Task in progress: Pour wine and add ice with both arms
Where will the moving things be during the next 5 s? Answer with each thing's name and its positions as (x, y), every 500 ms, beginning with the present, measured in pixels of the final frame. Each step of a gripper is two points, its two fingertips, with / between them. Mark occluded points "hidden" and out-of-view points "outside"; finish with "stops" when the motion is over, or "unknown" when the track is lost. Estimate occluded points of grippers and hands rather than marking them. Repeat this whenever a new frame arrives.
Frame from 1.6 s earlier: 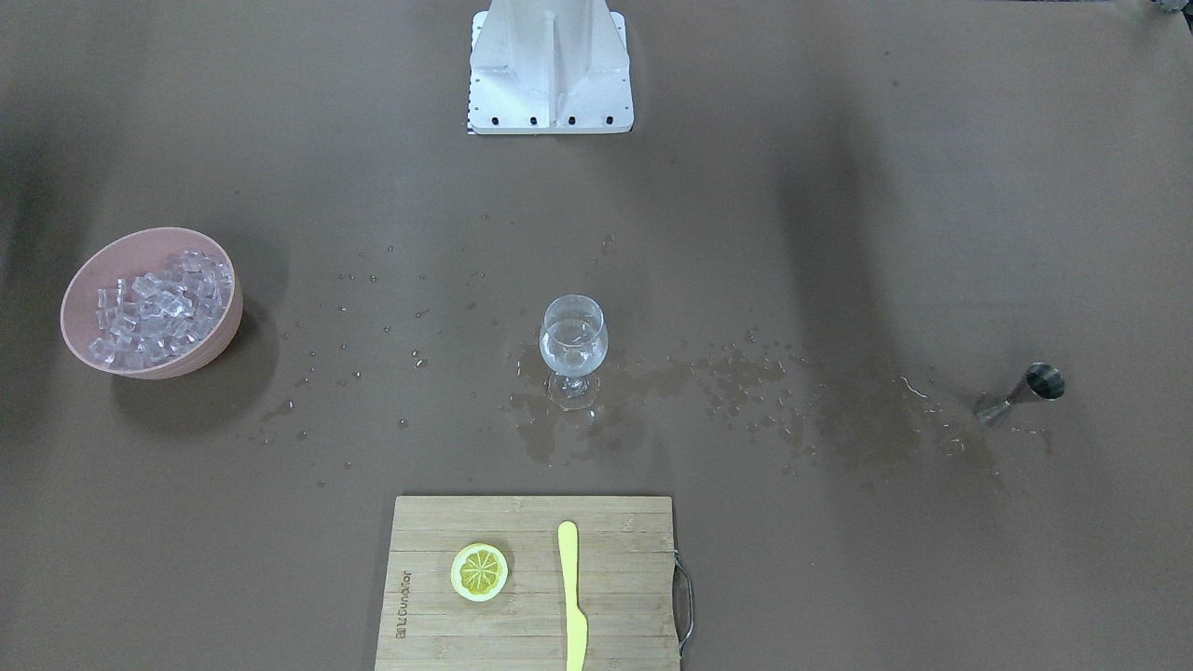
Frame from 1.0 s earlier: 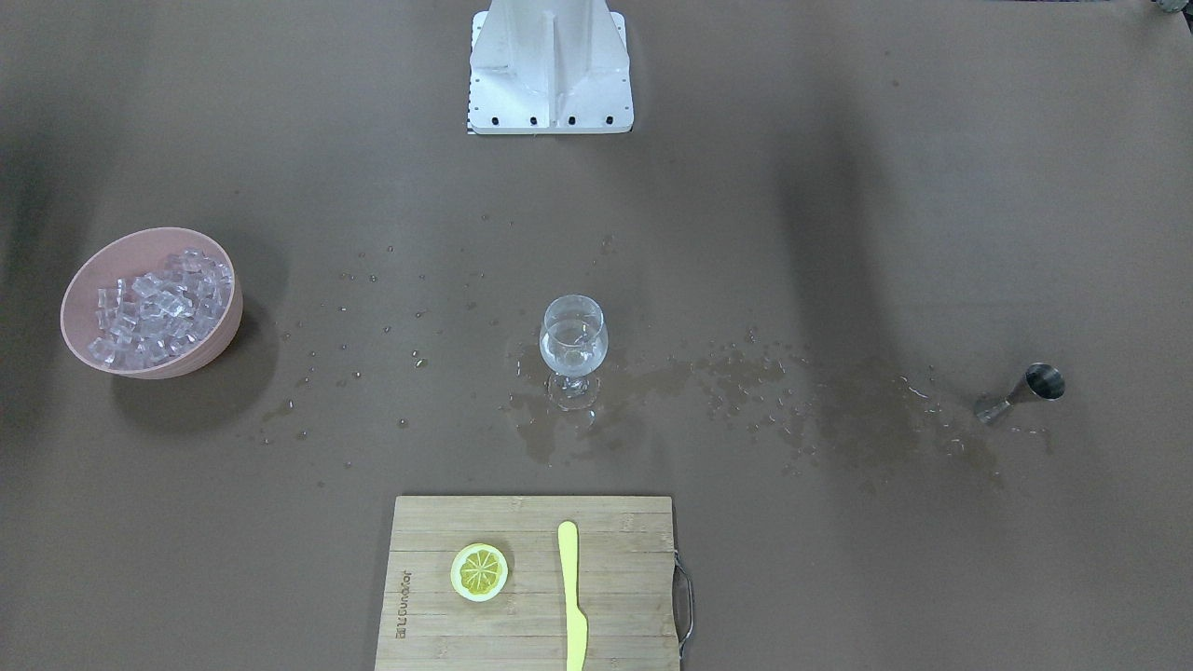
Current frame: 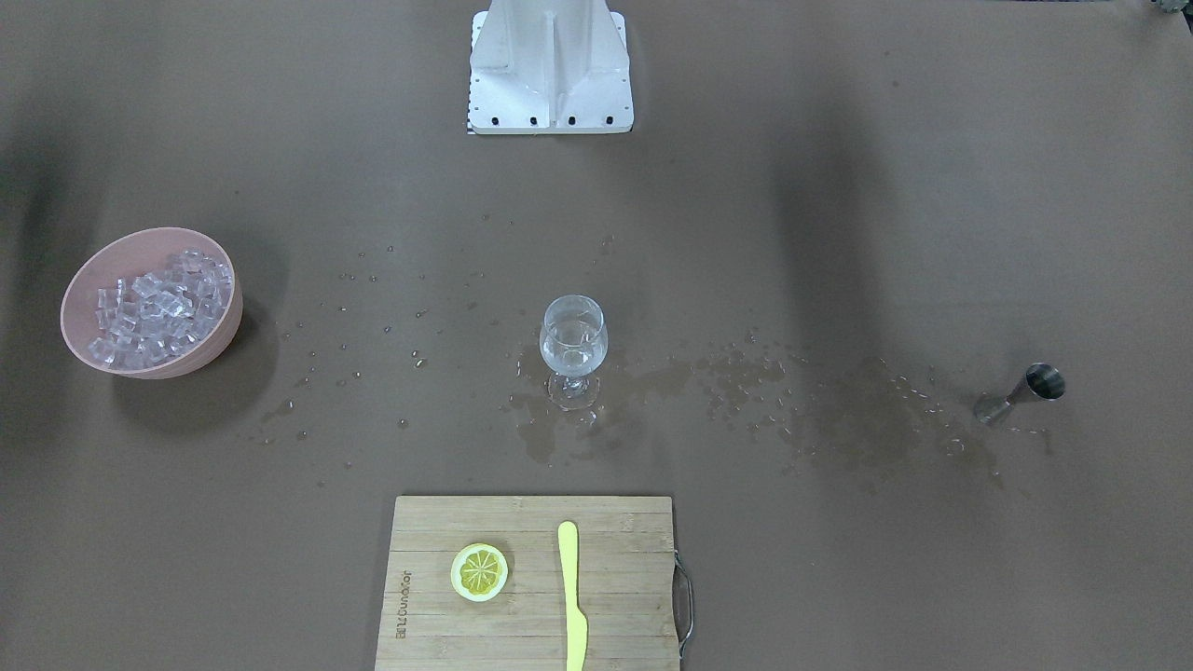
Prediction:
robot's left gripper: outside outside outside outside outside outside outside (1191, 306)/(1127, 338) (1130, 372)/(1077, 410) (1109, 394)/(1058, 433) (1100, 381)/(1048, 418)

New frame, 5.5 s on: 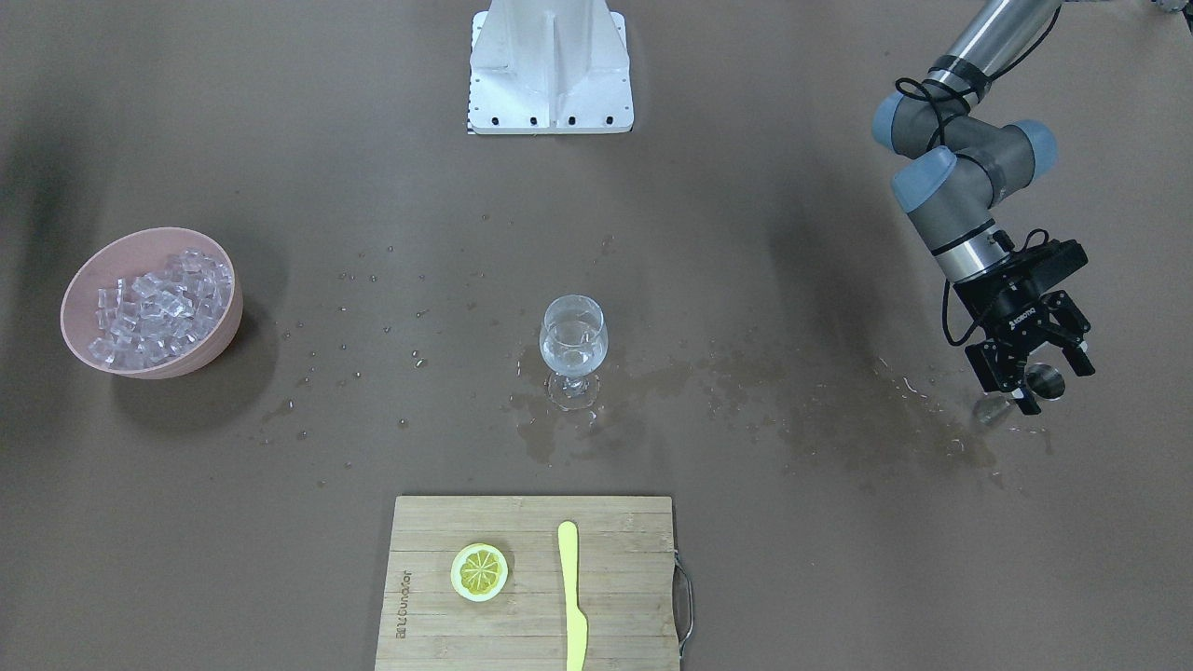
steel jigger: (1021, 393) (1021, 393) (1021, 393) (1022, 393) (1023, 393) (1022, 393) (1020, 393) (1018, 393) (1009, 391) (964, 368) (888, 327)
robot's left gripper: (1087, 377)/(1035, 412) (1080, 377)/(1030, 412) (1072, 379)/(1022, 414) (1065, 386)/(1019, 418) (1052, 401)/(1029, 416) (1042, 407)/(1020, 421) (1037, 411)/(1016, 425) (1034, 412)/(1020, 421) (1016, 411)/(1000, 418) (961, 397)/(939, 397) (852, 351)/(833, 341)

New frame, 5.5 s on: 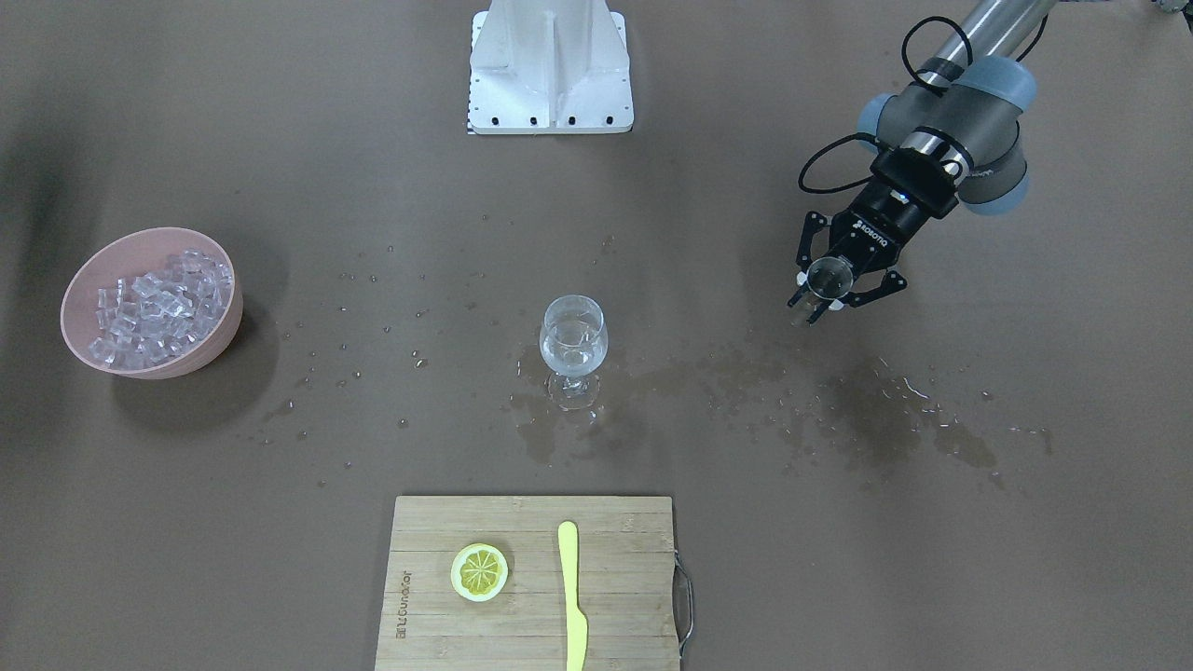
steel jigger: (820, 291) (755, 287) (700, 279) (657, 276) (629, 276) (616, 272) (610, 268) stops
robot's left gripper: (805, 321)/(789, 308) (742, 312)/(729, 297) (688, 316)/(676, 300) (647, 302)/(634, 286) (636, 307)/(622, 292) (631, 298)/(617, 284) (624, 288)/(609, 274) (617, 282)/(602, 269) stops

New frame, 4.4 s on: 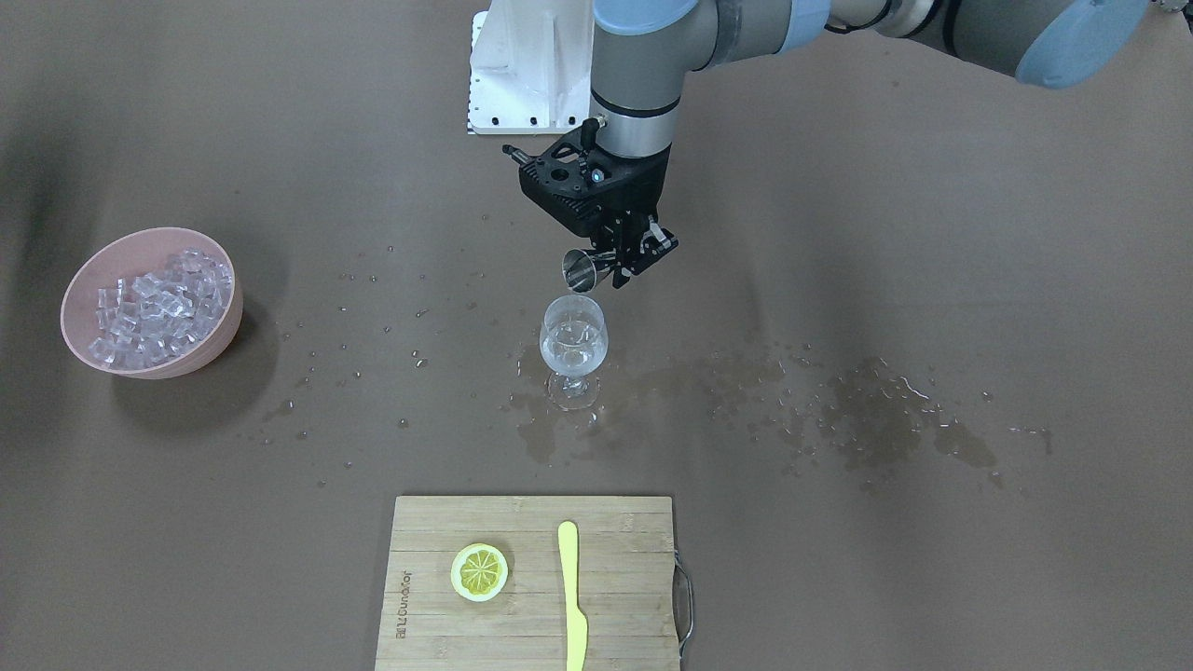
steel jigger: (604, 263) (607, 263) (609, 263) (613, 264) (619, 270) (621, 272) (624, 276) (624, 279) (644, 289) (697, 311) (754, 326)
robot's left gripper: (620, 284)/(605, 272) (617, 280)/(603, 268) (620, 278)/(606, 266) (624, 281)/(611, 269) (633, 288)/(619, 277) (637, 293)/(624, 282) (639, 297)/(628, 285) (640, 302)/(628, 290) (643, 309)/(631, 297) (700, 326)/(683, 313) (757, 341)/(736, 329)

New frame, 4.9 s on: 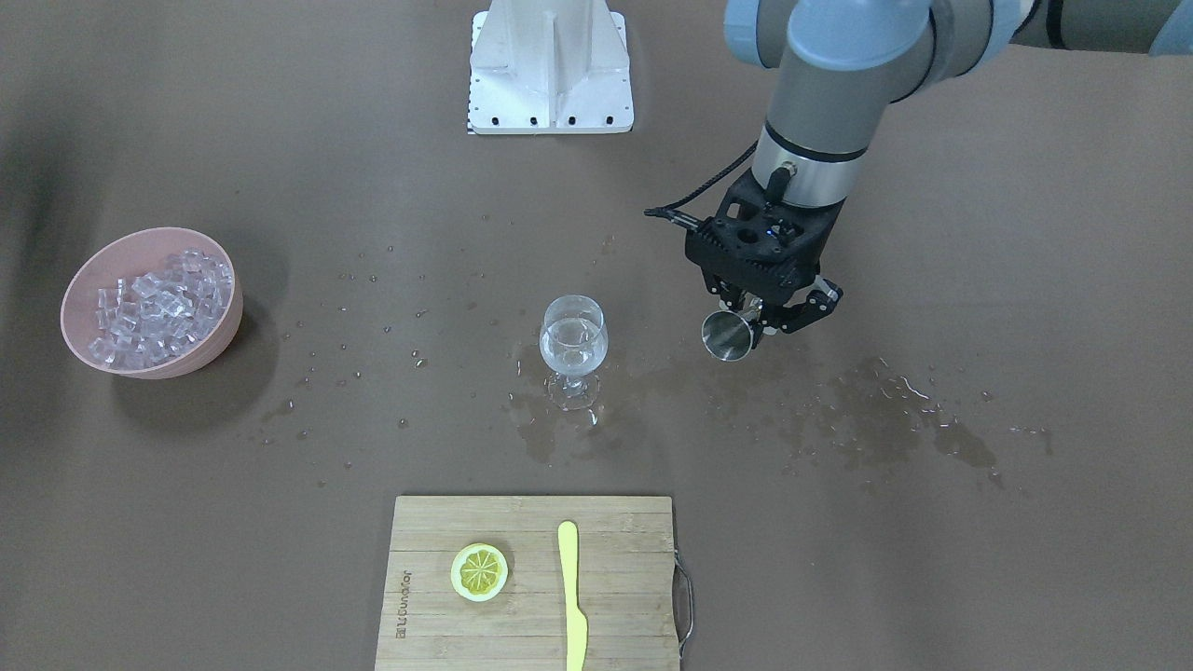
steel jigger: (740, 328) (815, 318) (892, 312) (980, 341) (1044, 361) (1099, 377) (1091, 391) (1068, 405) stops
robot's left gripper: (747, 340)/(727, 329) (794, 323)/(772, 313) (883, 339)/(860, 334) (968, 365)/(947, 368) (1086, 377)/(1067, 385) (1120, 394)/(1103, 402) (1111, 409)/(1094, 417) (1119, 397)/(1072, 418) (1121, 389)/(1056, 410) (1107, 377)/(1036, 388) (1074, 361)/(1003, 364)

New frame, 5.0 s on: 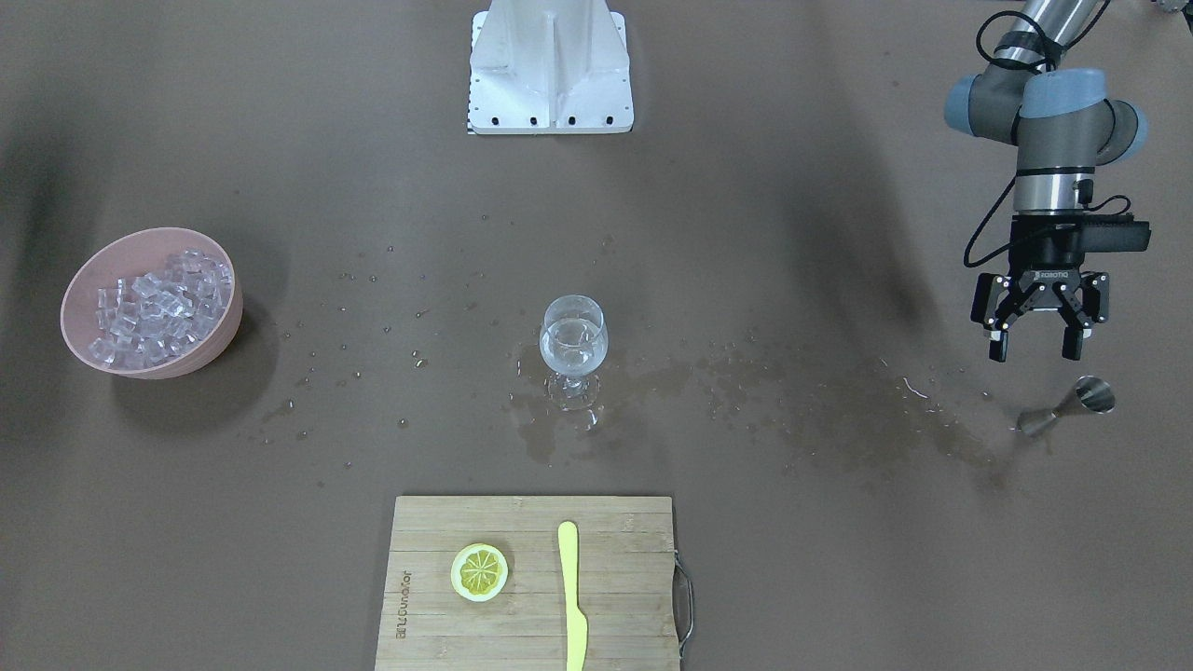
robot's left gripper: (1070, 361)/(999, 362) (1073, 344)/(999, 337) (1130, 297)/(1046, 287) outside/(1168, 254) outside outside outside stops
robot's right gripper: outside outside outside outside outside outside outside outside (165, 285)/(82, 288) (214, 286)/(142, 286) (201, 289)/(150, 289)

